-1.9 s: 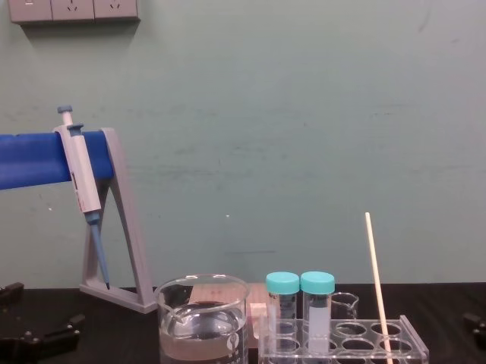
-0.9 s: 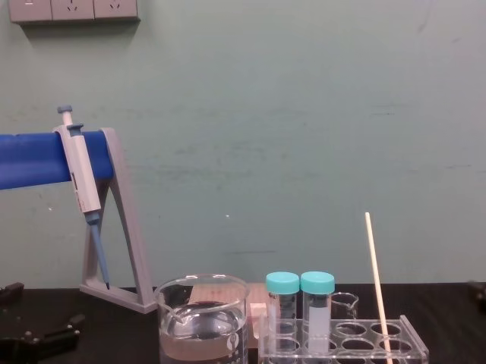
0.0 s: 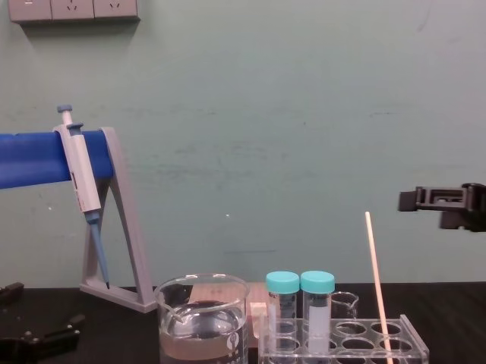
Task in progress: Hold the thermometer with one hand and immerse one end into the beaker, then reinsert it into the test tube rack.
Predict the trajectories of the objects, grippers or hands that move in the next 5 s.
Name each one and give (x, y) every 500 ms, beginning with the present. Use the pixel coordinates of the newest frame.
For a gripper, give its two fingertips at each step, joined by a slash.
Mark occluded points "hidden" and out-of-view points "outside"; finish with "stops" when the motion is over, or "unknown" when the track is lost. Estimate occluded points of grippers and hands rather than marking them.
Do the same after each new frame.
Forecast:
white stick thermometer: (380, 303) (380, 303) (380, 303) (380, 303) (380, 303) (380, 303) (379, 303) (377, 303) (381, 291) (393, 261) (404, 231)
right gripper: (401, 202)/(442, 221) (368, 232)/(406, 247) (348, 248)/(387, 259) (340, 253)/(379, 262) (341, 253)/(379, 262) (344, 253)/(377, 262) (353, 255)/(370, 259) (361, 256)/(365, 257) (368, 245)/(371, 244) (381, 215)/(384, 215) (395, 185)/(398, 185)

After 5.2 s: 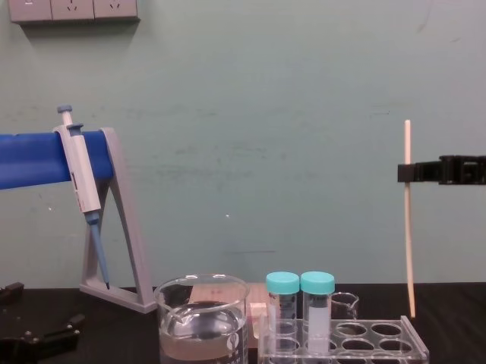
white stick thermometer: (409, 219) (395, 171) (370, 131) (301, 126) (230, 145) (195, 185) (189, 218) (189, 236) (192, 244) (195, 249) (195, 249)
right gripper: (400, 174)/(403, 173) (389, 126)/(392, 125) (366, 86)/(369, 85) (296, 80)/(299, 79) (223, 97)/(226, 96) (185, 140)/(188, 138) (178, 177)/(182, 174) (177, 194)/(181, 191) (179, 200)/(183, 197) (182, 204)/(186, 201) (182, 204)/(186, 201)

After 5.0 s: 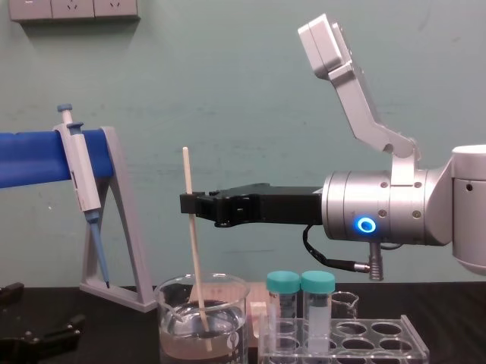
white stick thermometer: (195, 249) (195, 249) (195, 249) (195, 249) (195, 249) (195, 249) (195, 249) (195, 249) (192, 240) (196, 196) (245, 139)
right gripper: (182, 204)/(186, 201) (182, 204)/(186, 201) (182, 204)/(186, 201) (182, 204)/(186, 201) (182, 204)/(186, 201) (182, 204)/(186, 201) (182, 204)/(186, 201) (182, 204)/(186, 201) (180, 197)/(184, 194) (188, 155)/(192, 153) (241, 94)/(245, 93)

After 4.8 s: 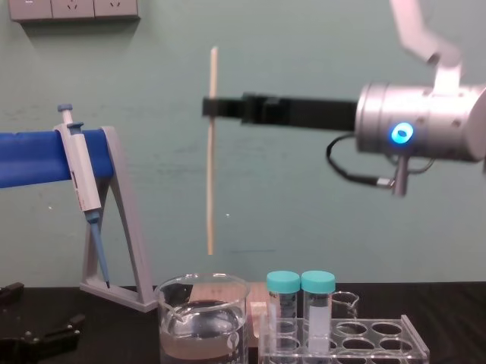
white stick thermometer: (210, 151) (298, 121) (394, 188) (399, 227) (393, 225) (389, 230) (386, 235) (387, 233) (382, 239) (378, 257) (380, 271)
right gripper: (205, 108)/(208, 106) (296, 74)/(299, 72) (388, 139)/(391, 137) (389, 178)/(392, 177) (384, 179)/(387, 177) (380, 185)/(384, 182) (377, 190)/(380, 188) (378, 188)/(382, 185) (374, 195)/(377, 193) (369, 215)/(373, 212) (370, 229)/(374, 226)

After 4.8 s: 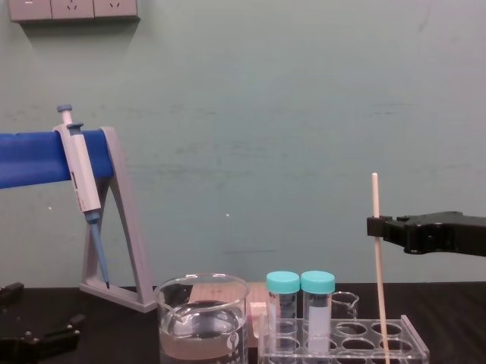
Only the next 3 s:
white stick thermometer: (379, 270) (381, 273) (383, 276) (384, 276) (381, 286) (375, 303) (375, 303)
right gripper: (369, 227)/(374, 224) (371, 230)/(375, 227) (373, 233)/(377, 230) (368, 235)/(379, 230) (357, 237)/(386, 227) (372, 235)/(417, 221) (423, 226)/(483, 209)

